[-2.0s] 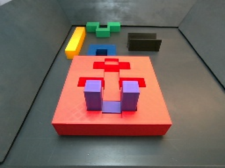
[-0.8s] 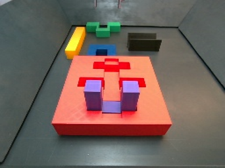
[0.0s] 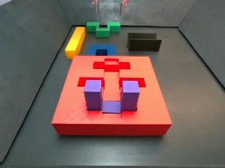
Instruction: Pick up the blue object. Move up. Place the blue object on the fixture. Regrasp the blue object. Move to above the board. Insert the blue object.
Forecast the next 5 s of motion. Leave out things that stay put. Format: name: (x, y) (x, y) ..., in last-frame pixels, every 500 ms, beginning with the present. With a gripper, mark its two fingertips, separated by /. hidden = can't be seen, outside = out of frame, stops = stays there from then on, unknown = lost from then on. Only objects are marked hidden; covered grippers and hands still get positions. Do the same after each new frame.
blue U-shaped block: (102, 54) (102, 54) (102, 54) (102, 54) (102, 54) (102, 54) (103, 54) (102, 53) (102, 53) (103, 53) (102, 45)
gripper: (120, 13)/(97, 11) (130, 27)/(106, 26) (128, 41)/(104, 40) (128, 49)/(103, 50) (125, 55)/(101, 55) (125, 60)/(102, 60) (119, 60)/(108, 60) (118, 58)/(107, 58) (117, 59)/(107, 58) (118, 59)/(107, 59) (118, 46)/(107, 46)

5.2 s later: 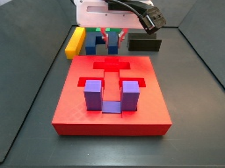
blue U-shaped block: (102, 42) (115, 29) (130, 15) (139, 9) (141, 17) (142, 25) (145, 29) (147, 33) (147, 35) stops
gripper: (118, 47)/(107, 46) (132, 33)/(120, 32) (152, 9)/(138, 8) (159, 4)/(146, 4) (157, 15)/(146, 15) (158, 24)/(147, 23) (163, 25)/(152, 25) (163, 30)/(153, 30) (169, 31)/(146, 31) (170, 29)/(147, 29) (181, 4)/(156, 5)

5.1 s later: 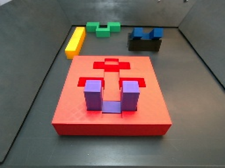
gripper: (185, 1)/(159, 2) outside outside outside outside (189, 13)/(164, 11) (182, 16)/(158, 17) (176, 24)/(152, 25) (172, 32)/(149, 34) (170, 33)/(147, 34) (163, 33)/(153, 34)

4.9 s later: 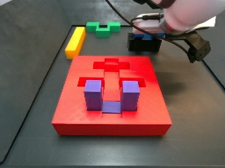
blue U-shaped block: (148, 35) (147, 34) (147, 31) (154, 15) hidden hidden hidden hidden (108, 1) (127, 2) (127, 20)
gripper: (164, 33)/(153, 33) (162, 34)/(152, 34) (163, 30)/(152, 31) (170, 14)/(159, 15) outside outside outside outside outside outside (152, 9)/(135, 10)

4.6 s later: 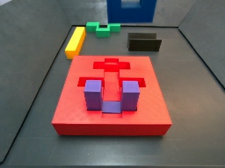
blue U-shaped block: (132, 3) (125, 25) (120, 42) (119, 40) (114, 42) (110, 44) (111, 47) (112, 49) (113, 52) (111, 57) (113, 62)
gripper: outside (150, 15)/(133, 17) (143, 30)/(127, 31) (141, 27)/(126, 28) (130, 30)/(115, 31) (134, 32)/(119, 33) (136, 36)/(121, 37) (134, 38)/(119, 39) (133, 40)/(119, 40) (132, 47)/(118, 48) (133, 54)/(119, 54)

